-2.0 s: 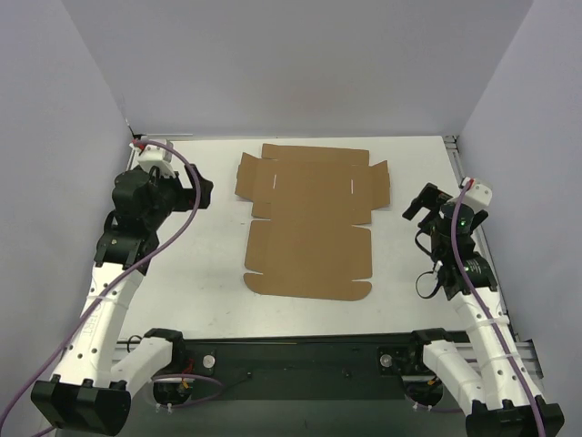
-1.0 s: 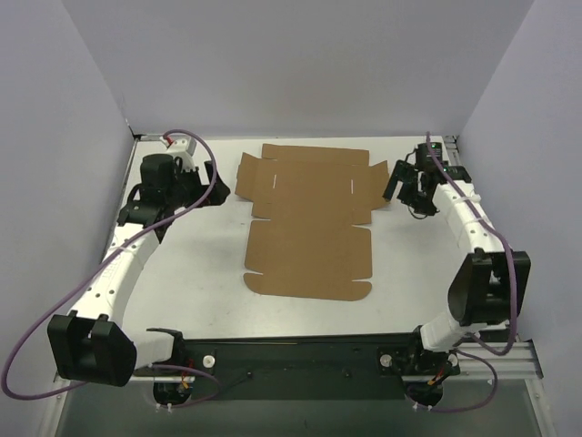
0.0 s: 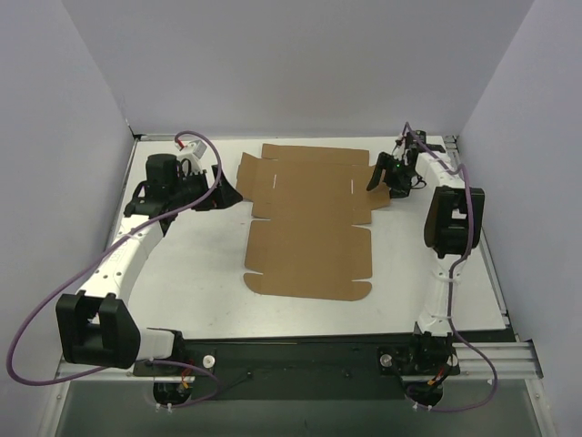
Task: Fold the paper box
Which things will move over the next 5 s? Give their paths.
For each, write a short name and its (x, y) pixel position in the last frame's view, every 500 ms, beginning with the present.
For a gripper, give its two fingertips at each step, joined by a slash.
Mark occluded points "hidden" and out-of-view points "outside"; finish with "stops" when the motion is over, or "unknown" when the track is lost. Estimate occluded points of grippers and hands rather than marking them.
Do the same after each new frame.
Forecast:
brown cardboard box blank: (311, 219) (304, 219) (293, 237) (294, 235) (295, 232) (296, 232) (296, 233) (306, 248) (314, 257) (314, 260) (312, 263)
robot's left gripper: (218, 199)/(241, 196) (217, 200)/(241, 197) (202, 197)/(224, 191) (194, 213)/(217, 204) (196, 214)/(215, 204) (204, 210)/(218, 201) (222, 207)/(223, 206) (231, 200)/(231, 200) (245, 204)/(245, 204) stops
robot's right gripper: (369, 188)/(384, 194) (372, 196)/(372, 196) (363, 197)/(363, 197) (365, 194)/(365, 194) (366, 190)/(366, 190) (365, 190)/(365, 190) (366, 191)/(366, 191) (374, 187)/(398, 190) (339, 194)/(363, 182) (335, 185)/(357, 167) (332, 191)/(344, 178)

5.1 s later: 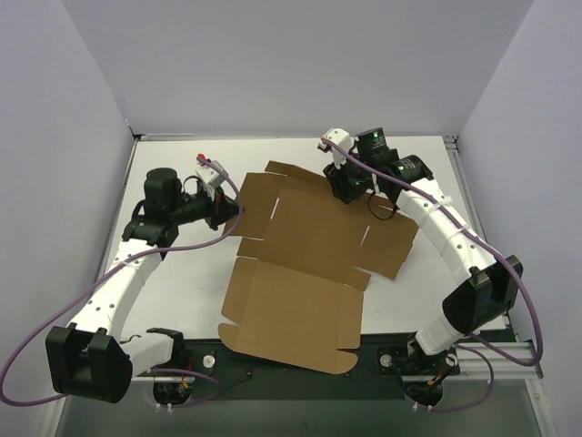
brown cardboard box blank: (311, 264) (289, 251) (287, 252) (285, 262) (285, 267) (286, 268) (290, 270) (292, 270) (315, 278) (322, 284) (325, 287)
robot's left gripper: (243, 208)/(243, 208) (221, 193)/(241, 208) (235, 163)/(255, 188) (257, 153)/(274, 183) (266, 159)/(281, 188) (271, 163)/(278, 176) (275, 180)/(276, 182) (280, 178)/(280, 179) (275, 187)/(276, 189) (270, 200)/(271, 202) (273, 207)/(274, 208)
robot's right gripper: (334, 192)/(340, 186) (337, 199)/(337, 199) (335, 202)/(335, 201) (331, 214)/(331, 214) (330, 216)/(330, 216) (332, 218)/(332, 218) (335, 220)/(335, 220) (337, 219)/(337, 219) (343, 210)/(362, 195) (345, 195)/(368, 202) (322, 198)/(332, 217)

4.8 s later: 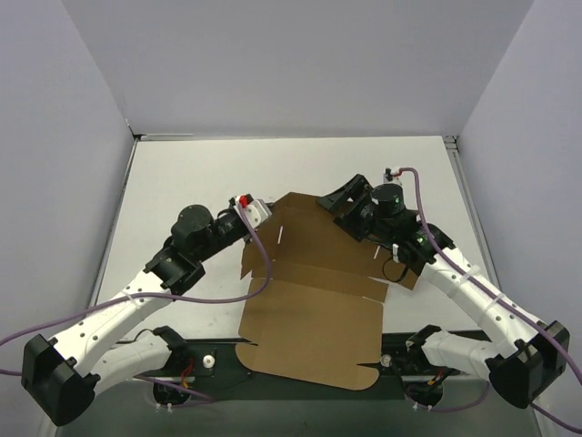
brown cardboard box blank: (321, 287) (331, 288) (331, 294) (331, 300) (331, 296) (332, 292) (337, 288) (340, 286) (341, 285) (345, 284) (348, 283)
robot's left gripper: (272, 204)/(273, 205) (274, 209)/(275, 210) (278, 216)/(279, 218) (280, 227)/(281, 228) (269, 217)/(285, 245) (245, 213)/(267, 232) (249, 200)/(273, 218) (280, 197)/(298, 209) (291, 206)/(308, 216) (303, 208)/(320, 216) (307, 206)/(324, 211)
robot's right gripper: (320, 201)/(334, 217) (336, 189)/(342, 210) (338, 194)/(341, 208) (335, 204)/(337, 212) (338, 207)/(339, 209) (343, 205)/(343, 206) (348, 206)/(348, 208) (354, 205)/(354, 206) (355, 204)/(356, 206) stops

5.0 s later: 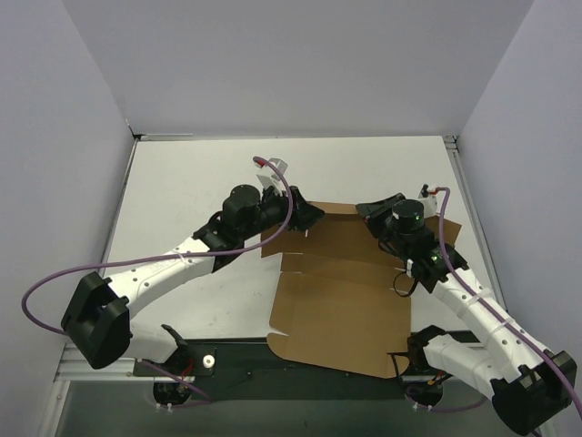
brown cardboard box blank: (348, 283) (349, 283) (352, 281) (354, 280) (357, 278) stops
robot's left gripper: (306, 206)/(323, 211) (305, 208)/(322, 209) (315, 209)/(331, 209) (323, 208)/(338, 207) (332, 208)/(346, 208) (343, 207)/(355, 209) (343, 205)/(353, 208) (293, 236)/(307, 244) (282, 252)/(297, 257) (297, 254)/(311, 260) (313, 259)/(327, 266)
robot's right gripper: (359, 207)/(359, 208) (359, 207)/(360, 208) (362, 207)/(363, 208) (366, 206)/(367, 207) (369, 205)/(370, 206) stops

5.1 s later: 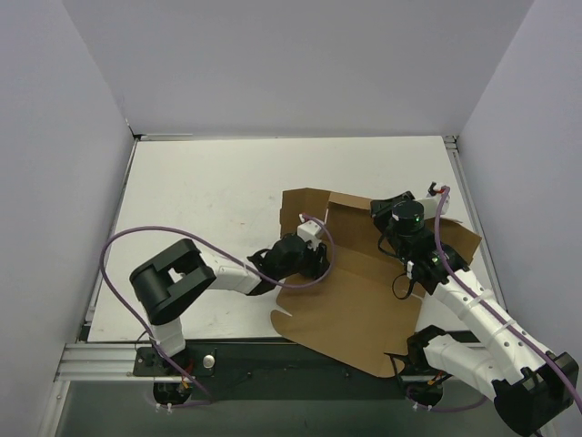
brown cardboard box blank: (362, 278) (362, 276) (355, 278) (348, 280) (339, 270) (330, 256) (334, 252) (347, 249) (353, 250) (348, 252) (353, 254)
robot's left gripper: (317, 256)/(330, 264) (325, 255)/(338, 263) (331, 256)/(344, 264) (288, 230)/(304, 237) (229, 209)/(247, 211) (265, 245)/(280, 251) (285, 289)/(299, 296) (277, 254)/(292, 261) (270, 254)/(286, 260) (264, 275)/(279, 280) (252, 257)/(270, 257)
robot's right gripper: (373, 203)/(374, 204) (375, 202)/(376, 203) (377, 202)/(378, 203) (359, 203)/(360, 204) (323, 188)/(324, 189) (310, 177)/(311, 177) (317, 184)/(318, 184) (337, 177)/(338, 178) (334, 178)/(334, 178) (316, 177)/(317, 177) (359, 182)/(359, 182)

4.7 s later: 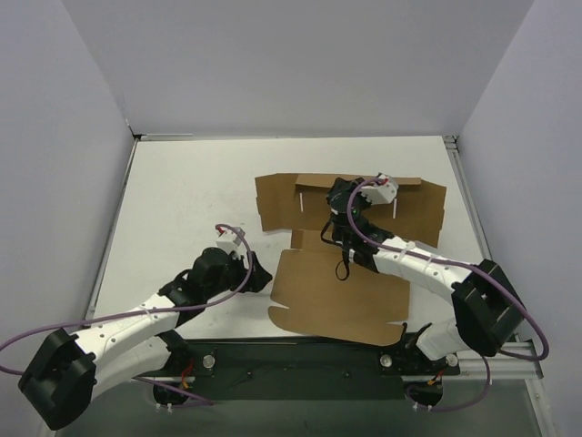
brown cardboard box blank: (346, 252) (359, 255) (367, 257) (361, 257) (351, 256) (340, 240) (349, 226) (347, 236) (348, 241) (350, 252) (355, 258)
robot's left gripper: (251, 273)/(271, 275) (280, 244)/(296, 246) (305, 241)/(319, 247) (317, 241)/(317, 241) (295, 237)/(295, 237) (282, 229)/(282, 229) (274, 214)/(286, 216) (231, 207)/(250, 208) (221, 213)/(238, 209) (251, 207)/(268, 209) (262, 222)/(278, 227)
robot's right gripper: (340, 178)/(341, 179) (367, 185)/(367, 186) (372, 187)/(372, 187) (373, 187)/(373, 187) (368, 188)/(369, 188) (357, 182)/(358, 182) (335, 163)/(335, 163) (330, 173)/(330, 173) (333, 179)/(333, 179) (338, 187)/(338, 187) (344, 195)/(344, 195)

